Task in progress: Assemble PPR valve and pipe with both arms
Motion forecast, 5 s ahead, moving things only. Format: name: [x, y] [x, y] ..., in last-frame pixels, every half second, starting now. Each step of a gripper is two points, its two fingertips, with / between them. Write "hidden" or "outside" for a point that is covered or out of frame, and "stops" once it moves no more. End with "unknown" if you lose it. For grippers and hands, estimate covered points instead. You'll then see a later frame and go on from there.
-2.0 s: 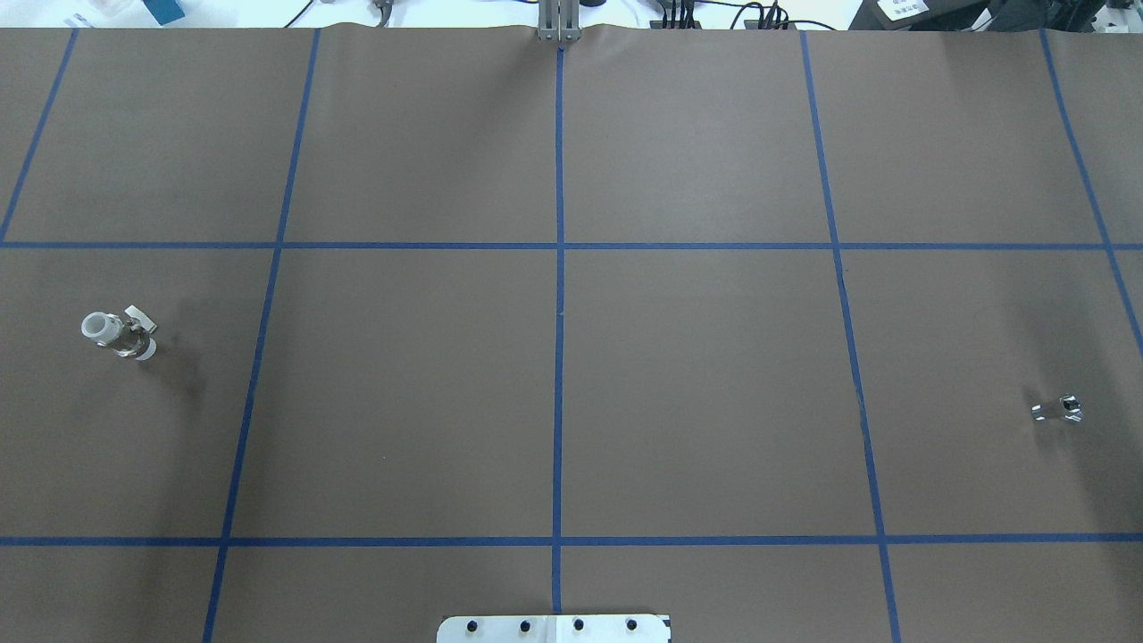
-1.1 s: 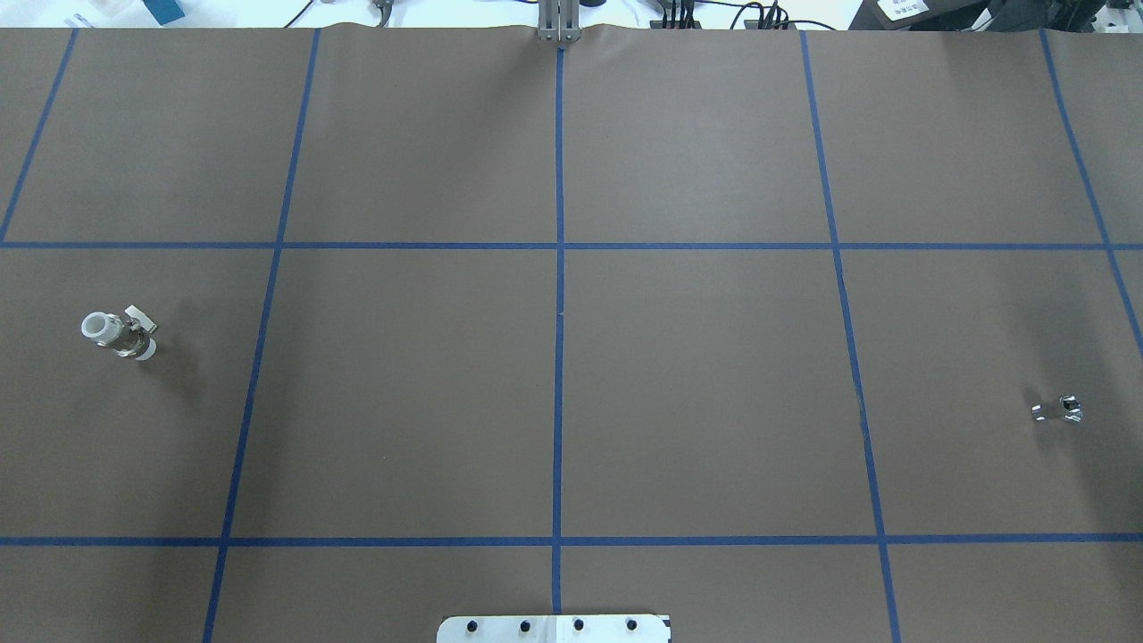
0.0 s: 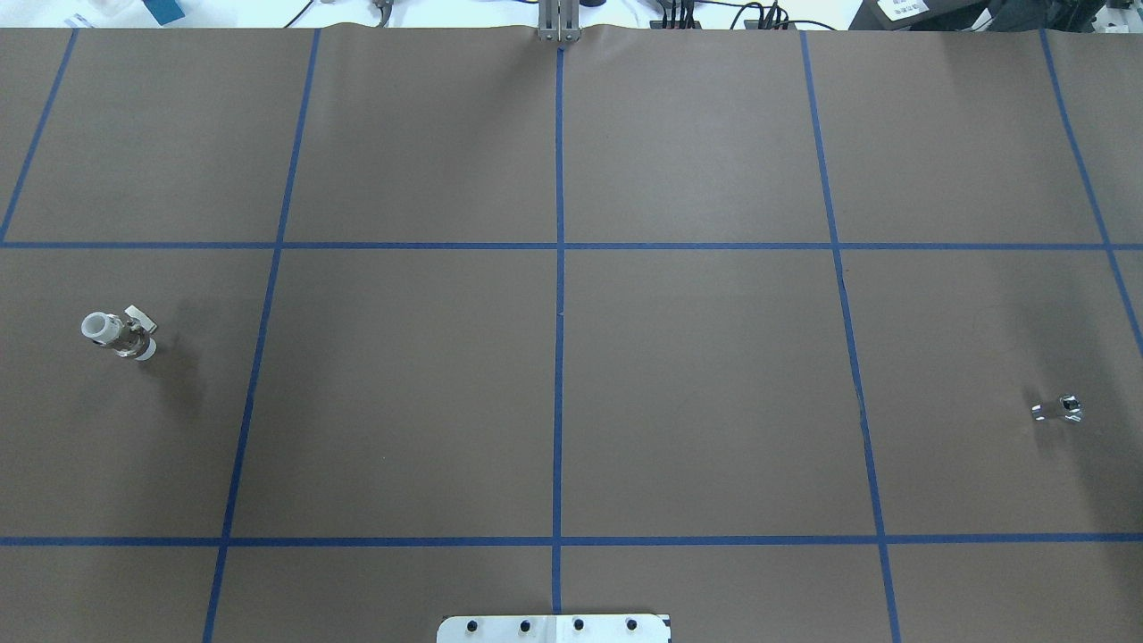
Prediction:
white PPR valve: [120, 334] [120, 334] [120, 334] [120, 334] [120, 334] [126, 332] [155, 318] [267, 280] [421, 298] [497, 298] [557, 298]
robot's left gripper: outside [33, 264]/[88, 279] [78, 313]/[136, 332] [85, 328]/[139, 348] [92, 330]/[141, 348] [109, 333]/[138, 343] [136, 317]/[165, 326] [246, 274]/[279, 277] [411, 300]/[447, 298] [508, 300]/[543, 295] [544, 303]/[576, 299]

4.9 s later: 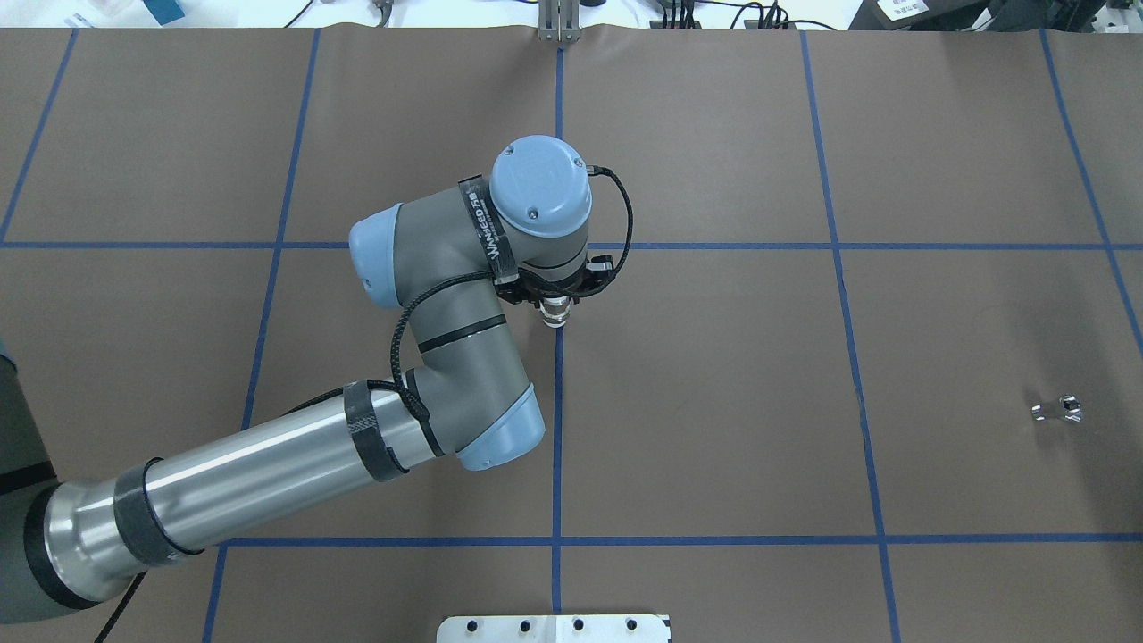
robot's left gripper: [540, 303]/[573, 299] [549, 302]/[582, 299] [529, 295]/[595, 291] [463, 262]/[532, 265] [318, 238]/[391, 255] [74, 206]/[142, 242] outside outside outside stops
robot's right gripper: outside outside outside outside outside outside outside outside [1104, 365]/outside [1063, 377]/[1121, 364] [1036, 401]/[1090, 384]

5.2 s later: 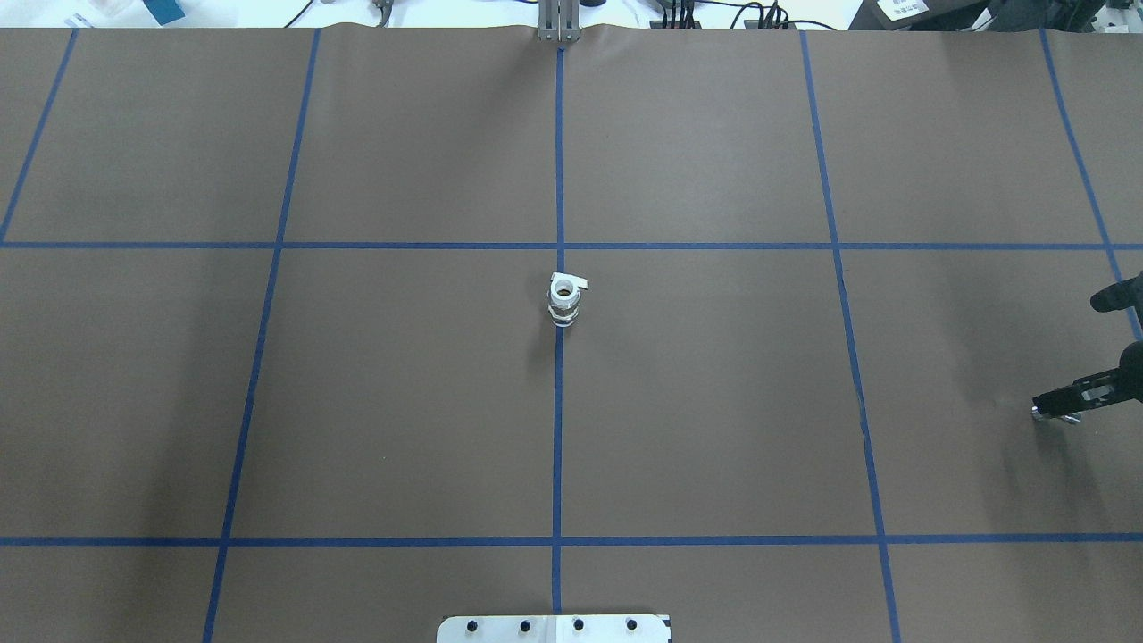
chrome pipe fitting: [1057, 411] [1057, 411] [1057, 411] [1056, 411] [1025, 391] [939, 336] [823, 277] [728, 257] [641, 252] [563, 254] hidden
robot's right gripper: [1035, 406]/[1086, 390] [1037, 409]/[1085, 393] [1036, 411]/[1083, 395] [1047, 408]/[1064, 402] [1020, 392]/[1037, 385] [927, 329]/[945, 324] [804, 272]/[824, 269] [713, 246]/[735, 245] [623, 243]/[646, 245] [547, 268]/[568, 270] [549, 271]/[570, 273]

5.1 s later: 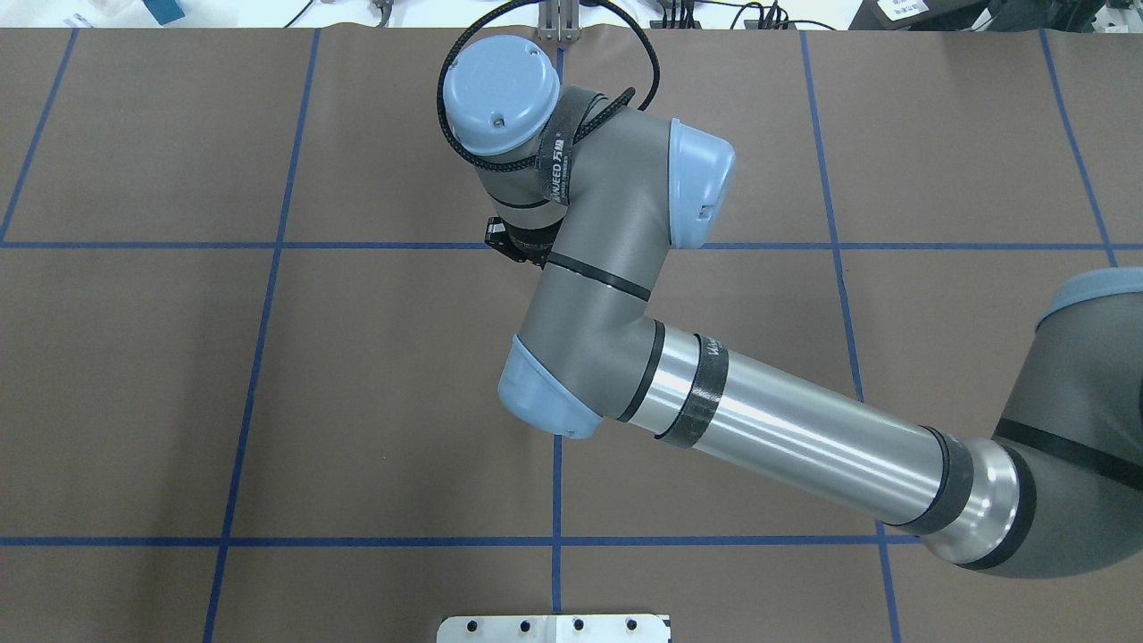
robot's right gripper: [550, 271]/[571, 273] [552, 268]/[573, 270] [549, 266]/[570, 268] [544, 265]/[565, 267] [547, 267]/[568, 268] [547, 271]/[568, 273] [546, 274]/[569, 276] [526, 262]/[597, 267] [555, 181]/[632, 186] [704, 64]/[785, 61] [926, 62]/[1000, 43]

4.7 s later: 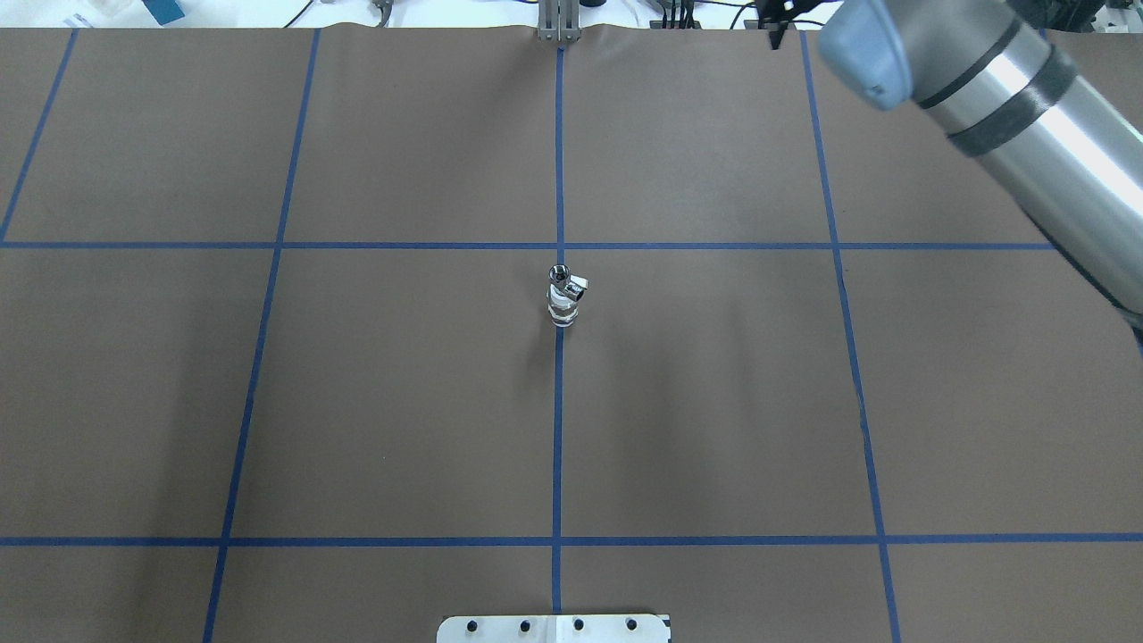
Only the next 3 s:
robot's right gripper: [782, 47]/[862, 38] [984, 89]/[1055, 69] [1131, 213]/outside outside outside outside outside

